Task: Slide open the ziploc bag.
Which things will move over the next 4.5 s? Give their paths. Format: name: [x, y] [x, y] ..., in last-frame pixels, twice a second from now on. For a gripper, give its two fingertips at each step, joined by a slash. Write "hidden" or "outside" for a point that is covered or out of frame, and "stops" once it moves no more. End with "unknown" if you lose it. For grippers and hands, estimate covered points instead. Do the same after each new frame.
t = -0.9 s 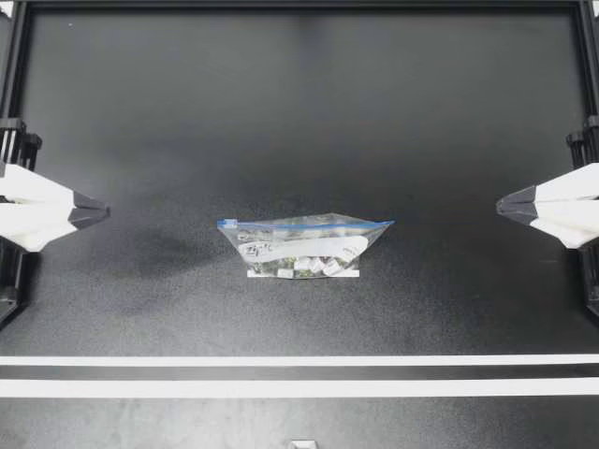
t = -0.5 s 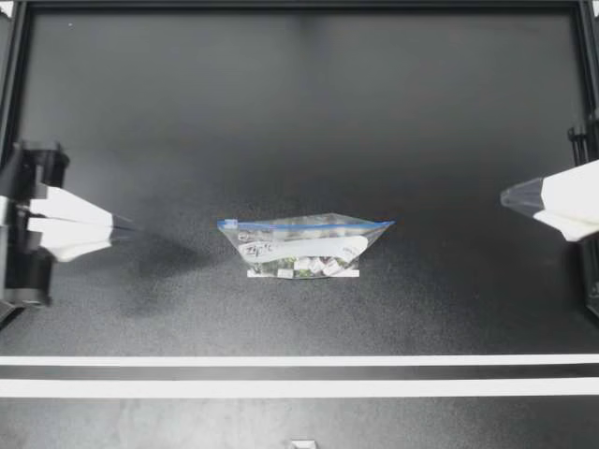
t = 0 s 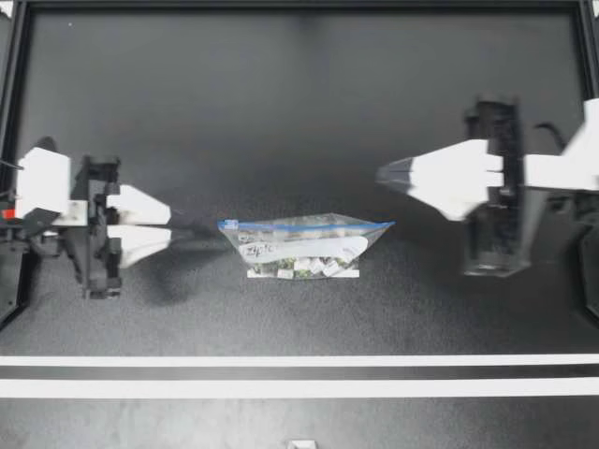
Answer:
left gripper: [194, 221]/[195, 235] [228, 213]/[231, 252] [235, 226]/[235, 237] [237, 230]/[237, 235] [237, 231]/[237, 235] [237, 232]/[237, 235] [237, 232]/[237, 236] [236, 231]/[236, 236] [234, 226]/[234, 234] [231, 221]/[232, 232]
right gripper: [377, 172]/[377, 179] [264, 172]/[261, 194] [234, 200]/[232, 224] [229, 211]/[226, 234] [229, 221]/[228, 232] [269, 223]/[268, 231] [321, 223]/[321, 231] [359, 222]/[358, 230] [366, 219]/[366, 229] [373, 216]/[373, 228]

